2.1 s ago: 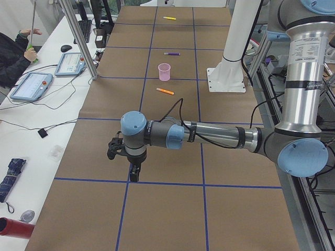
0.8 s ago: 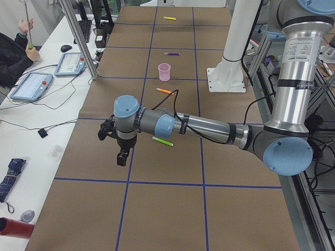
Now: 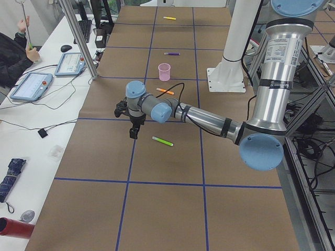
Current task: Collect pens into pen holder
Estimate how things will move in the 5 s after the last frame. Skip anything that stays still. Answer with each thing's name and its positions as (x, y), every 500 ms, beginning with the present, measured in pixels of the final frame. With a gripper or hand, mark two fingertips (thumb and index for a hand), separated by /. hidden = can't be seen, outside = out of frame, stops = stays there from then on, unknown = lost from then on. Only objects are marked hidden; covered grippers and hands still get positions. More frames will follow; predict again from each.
green pen: (163, 141) (163, 141) (163, 141) (163, 141) (163, 141) (163, 141) (163, 141) (163, 141) (161, 135) (159, 129) (151, 117)
green-handled reacher stick: (26, 24) (26, 26) (25, 25) (25, 18) (31, 16) (28, 18) (26, 20) (24, 22) (25, 26) (26, 30) (25, 30)
hand on the right: (28, 45)/(35, 49) (33, 51)/(39, 53) (36, 54)/(42, 56) stops
robot's left gripper: (140, 136)/(145, 124) (150, 137)/(154, 125) (155, 141)/(159, 129) (157, 142)/(161, 131) (158, 143)/(161, 133) (158, 143)/(161, 135) (158, 144)/(161, 136) (159, 144)/(161, 137) (160, 140)/(160, 138) (155, 130)/(156, 128) (142, 112)/(143, 110)

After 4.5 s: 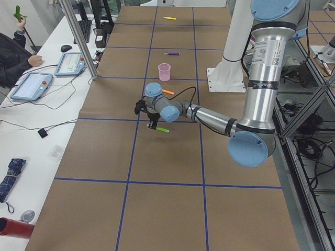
green pen: (159, 129) (151, 116) (143, 104) (140, 101) stops
robot's left gripper: (155, 129)/(156, 127) (142, 112)/(143, 110) (137, 102)/(138, 100) stops
robot's right gripper: (165, 3)/outside (166, 7)/(167, 4) (167, 11)/(168, 8) (168, 15)/(169, 11) (167, 16)/(169, 13) (168, 17)/(169, 14) (168, 18)/(170, 15) stops

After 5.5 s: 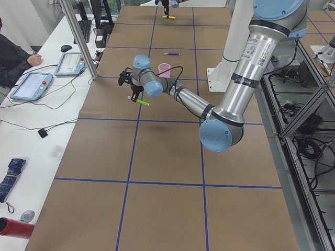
green pen: (139, 100) (135, 80) (137, 65) (151, 60) (156, 61) (159, 63) (161, 65) (162, 68) (163, 70) hidden hidden
yellow pen: (169, 17) (164, 15) (160, 13) (157, 11) (156, 10) (155, 10) (154, 9) (153, 8) (152, 8) (148, 8) (145, 8)
robot's left gripper: (135, 101)/(135, 99) (128, 84)/(129, 82) (131, 60)/(132, 58) (148, 59)/(150, 57) (155, 60)/(156, 58) (155, 62)/(155, 60) (158, 64)/(159, 62) (159, 64)/(163, 57) (154, 63)/(160, 53) (151, 70)/(155, 60) (155, 76)/(158, 67)
robot's right gripper: (168, 18)/(169, 17) (163, 16)/(163, 15) (159, 13)/(159, 13) (156, 12)/(156, 11) (156, 11)/(156, 11) (155, 11)/(155, 11) (155, 11)/(155, 11) (154, 10)/(154, 10) (150, 5)/(149, 5) outside (143, 3)/(143, 3)

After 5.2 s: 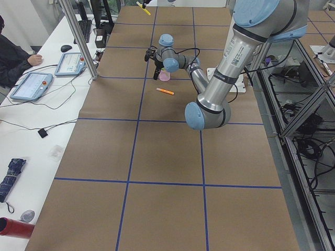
yellow pen: (143, 8) (146, 19) (149, 28) (151, 30) stops
robot's left gripper: (155, 79)/(159, 70) (157, 87)/(161, 79) (159, 91)/(163, 83) (161, 91)/(164, 85) (162, 92)/(164, 86) (162, 92)/(164, 88) stops
robot's right gripper: (143, 8)/(143, 8) (146, 20)/(146, 20) (150, 30)/(149, 30) stops

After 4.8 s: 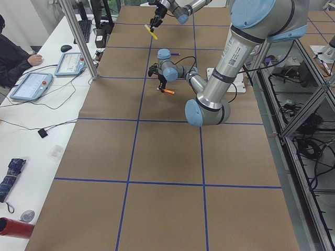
orange pen: (166, 91) (164, 88) (161, 84) (155, 79) (150, 74) (145, 71) (145, 70) (144, 67) (143, 63) (146, 59) (150, 56)
yellow pen: (151, 32) (151, 32) (151, 32) hidden hidden hidden hidden hidden (164, 71) stops
robot's left gripper: (163, 92)/(164, 90) (163, 91)/(164, 89) (155, 84)/(156, 82) (145, 74)/(146, 73) (142, 71)/(143, 69) (141, 71)/(142, 69) (141, 72)/(143, 70) (141, 72)/(143, 70) (140, 64)/(141, 62) (137, 57)/(138, 56) (146, 53)/(147, 51)
robot's right gripper: (151, 32)/(150, 32) (151, 32)/(150, 32) (150, 32)/(149, 32) (152, 39)/(151, 39) (154, 49)/(153, 49) (157, 57)/(156, 57) (160, 62)/(159, 61) (163, 64)/(160, 63) (165, 62)/(160, 59) (159, 51)/(156, 47) (156, 41)/(156, 37)

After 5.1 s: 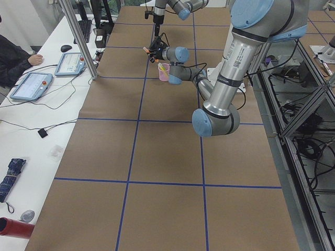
orange pen: (151, 55) (154, 60) (157, 64) (160, 67) (163, 70) (164, 72) stops
robot's left gripper: (148, 54)/(149, 52) (151, 61)/(152, 59) (154, 62)/(155, 60) (158, 64)/(159, 62) (159, 64)/(162, 60) (156, 64)/(163, 54) (148, 60)/(154, 49) (140, 63)/(144, 51) (134, 67)/(137, 55) (132, 69)/(135, 57) (132, 69)/(135, 57)
robot's right gripper: (156, 41)/(156, 37) (156, 41)/(158, 36) (156, 41)/(158, 36) (157, 41)/(158, 36) (157, 41)/(158, 36) (157, 41)/(159, 36) (157, 42)/(159, 37) (161, 46)/(162, 40) (165, 51)/(166, 45) (168, 53)/(169, 48) (169, 55)/(170, 50)

